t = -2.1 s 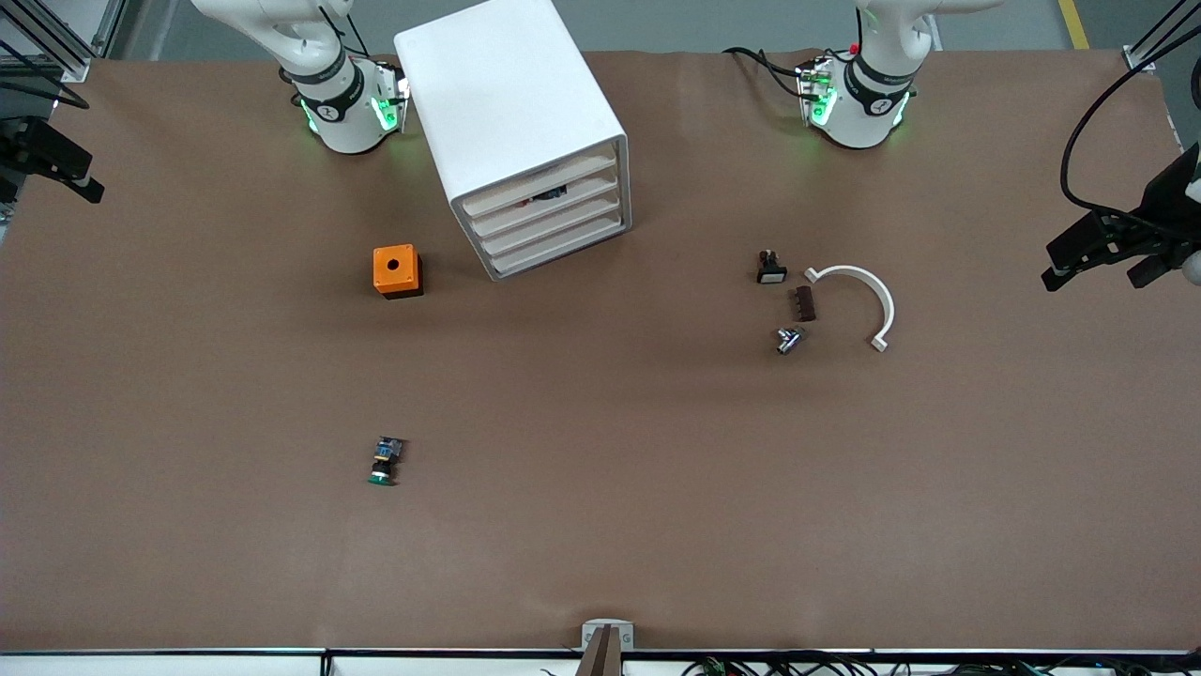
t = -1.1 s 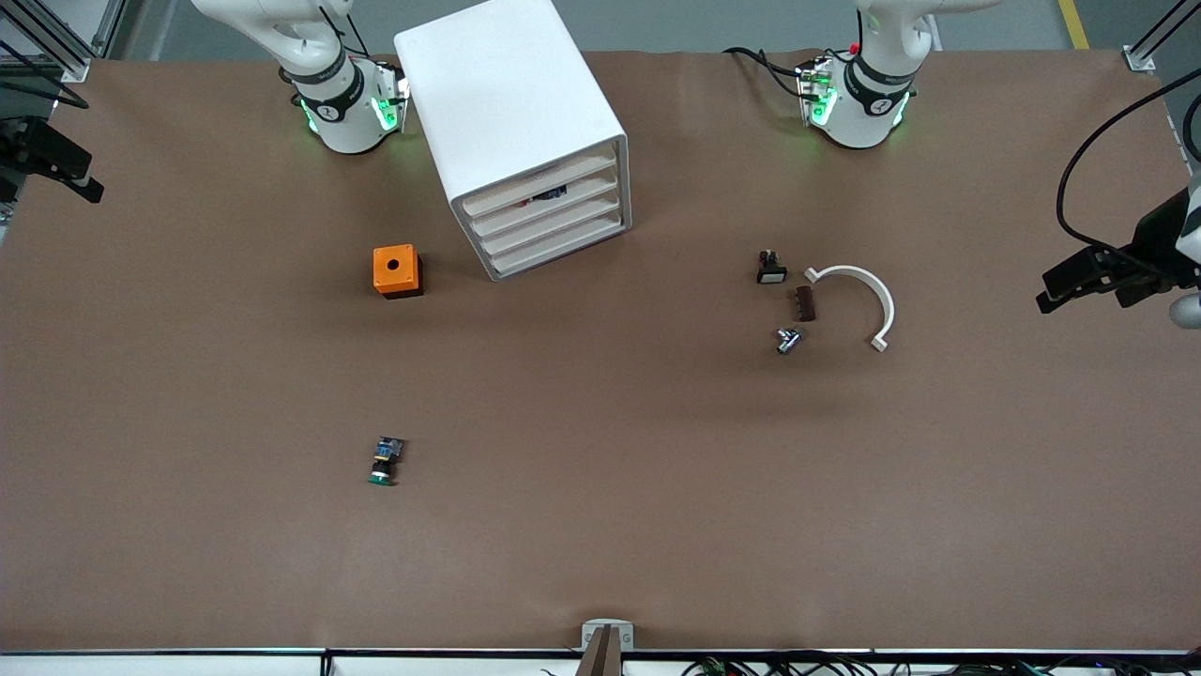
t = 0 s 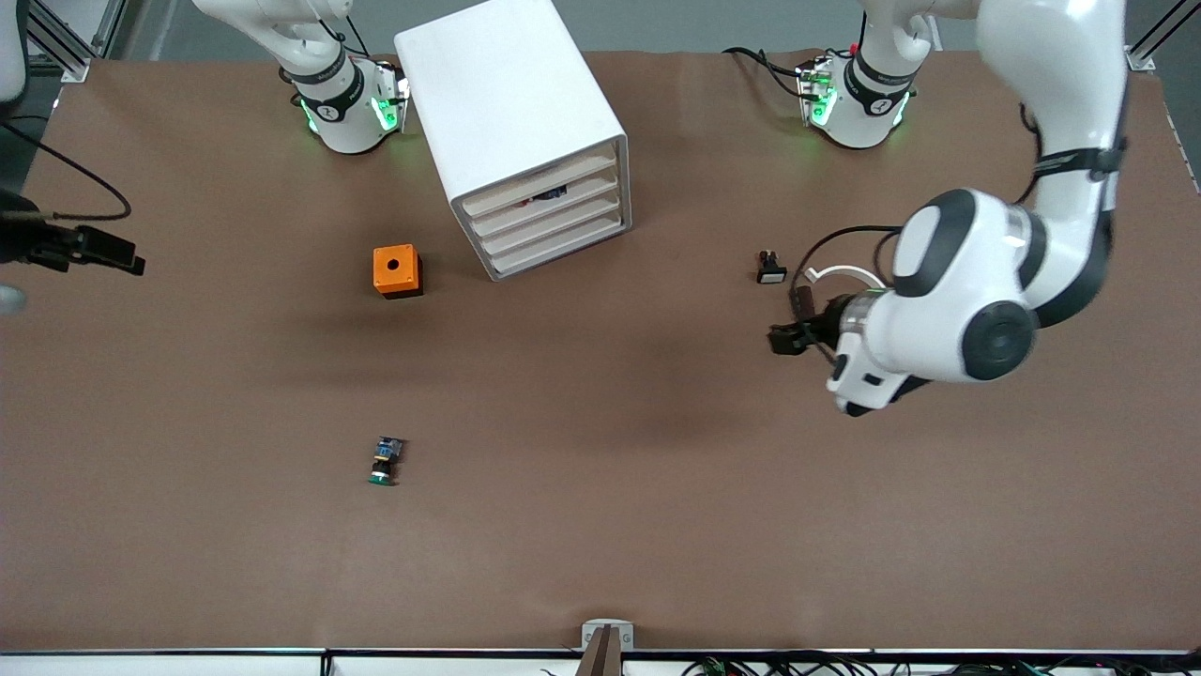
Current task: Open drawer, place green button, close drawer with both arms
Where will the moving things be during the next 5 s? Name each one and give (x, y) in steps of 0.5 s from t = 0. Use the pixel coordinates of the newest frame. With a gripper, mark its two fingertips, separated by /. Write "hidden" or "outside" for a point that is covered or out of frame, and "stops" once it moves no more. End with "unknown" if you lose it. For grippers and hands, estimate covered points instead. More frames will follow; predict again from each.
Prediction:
green push button: (387, 460) (387, 460) (387, 460) (387, 460) (387, 460) (387, 460) (387, 460) (412, 417) (437, 374) (484, 324) (539, 283)
white drawer: (529, 178) (529, 178) (529, 178) (529, 178) (529, 178) (529, 178) (529, 178) (543, 206) (557, 235) (567, 253) (567, 253)
robot's left gripper: (776, 331)/(829, 307) (648, 308)/(678, 261) (618, 294)/(626, 249) (601, 270)/(603, 237) (587, 236)/(588, 212) (583, 202)/(584, 186) (587, 201)/(587, 197) (597, 218)/(597, 215) (615, 256)/(615, 252) (625, 278)/(625, 269) (624, 319)/(637, 280)
robot's right gripper: (69, 264)/(139, 267) (135, 333)/(198, 340) (284, 393)/(338, 405) (352, 422)/(401, 432) (360, 440)/(408, 451) (362, 444)/(406, 454) (374, 447)/(400, 453) (375, 435)/(392, 440) (405, 379)/(421, 390) (499, 304)/(511, 317) (552, 267)/(562, 281)

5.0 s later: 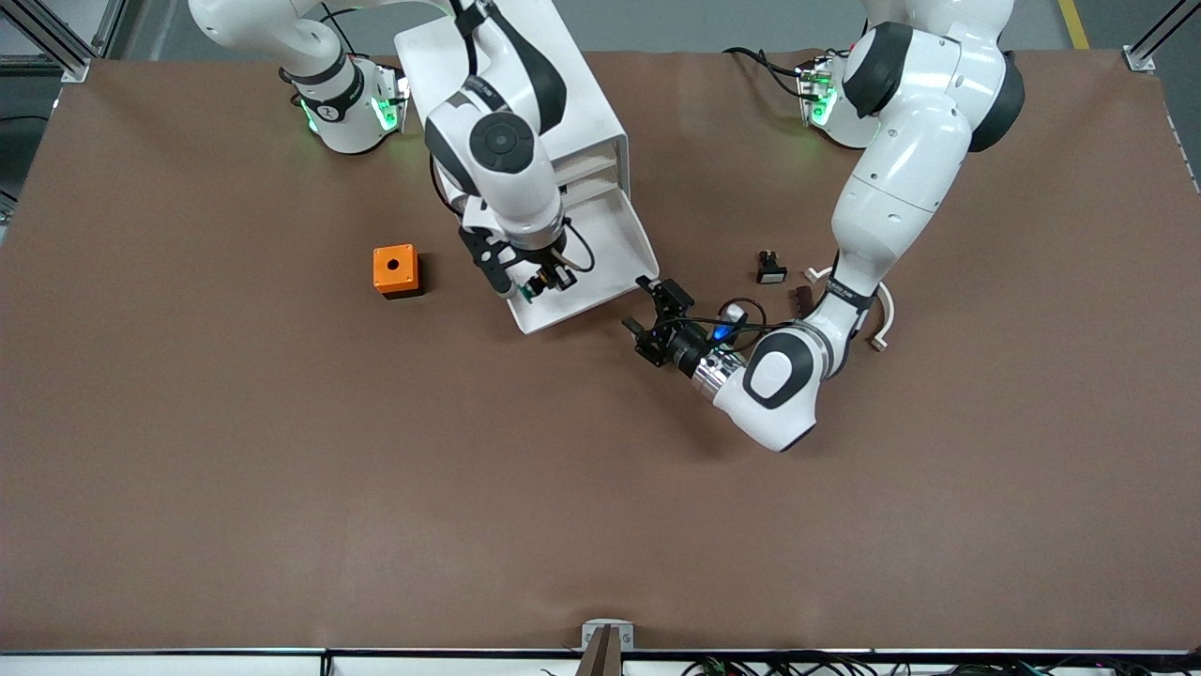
green push button: (537, 284) (569, 276) (573, 277) (576, 278) (576, 278) (576, 278) (576, 278) hidden hidden hidden hidden
white drawer: (567, 253) (567, 253) (567, 253) (567, 253) (567, 253) (567, 253) (564, 249) (555, 233) (546, 215) (538, 197) (530, 179)
robot's left gripper: (624, 315)/(636, 279) (636, 358)/(664, 314) (638, 408)/(670, 368) (635, 428)/(676, 400) (623, 429)/(669, 408) (612, 409)/(657, 389) (579, 347)/(626, 330) (553, 307)/(599, 292) (542, 285)/(585, 267) (532, 271)/(573, 248) (526, 260)/(564, 234)
robot's right gripper: (548, 269)/(558, 284) (575, 264)/(584, 279) (583, 269)/(591, 284) (581, 261)/(597, 289) (505, 281)/(544, 320) (331, 301)/(390, 323) (158, 281)/(227, 287) (81, 274)/(154, 278) (63, 267)/(139, 271) (73, 269)/(149, 272) (56, 247)/(134, 250)

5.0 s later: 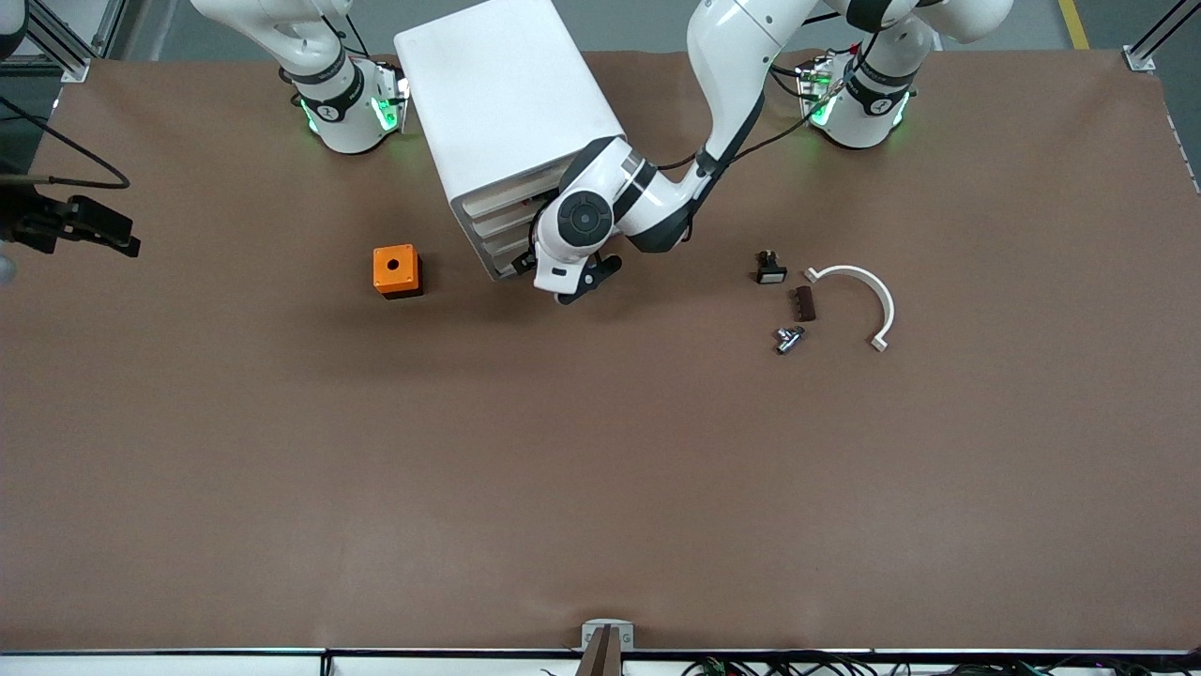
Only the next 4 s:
robot's left gripper: (526, 260)/(564, 234) (529, 273)/(567, 246) (595, 358)/(638, 327) (720, 378)/(767, 346) (882, 344)/(938, 325) (976, 321)/(1036, 316) (1003, 286)/(1062, 286) (1004, 284)/(1069, 286) (1025, 298)/(1100, 300)
robot's right gripper: (56, 245)/(134, 248) (36, 206)/(116, 209) (48, 196)/(126, 196) (44, 194)/(124, 191) (37, 194)/(119, 189) stops

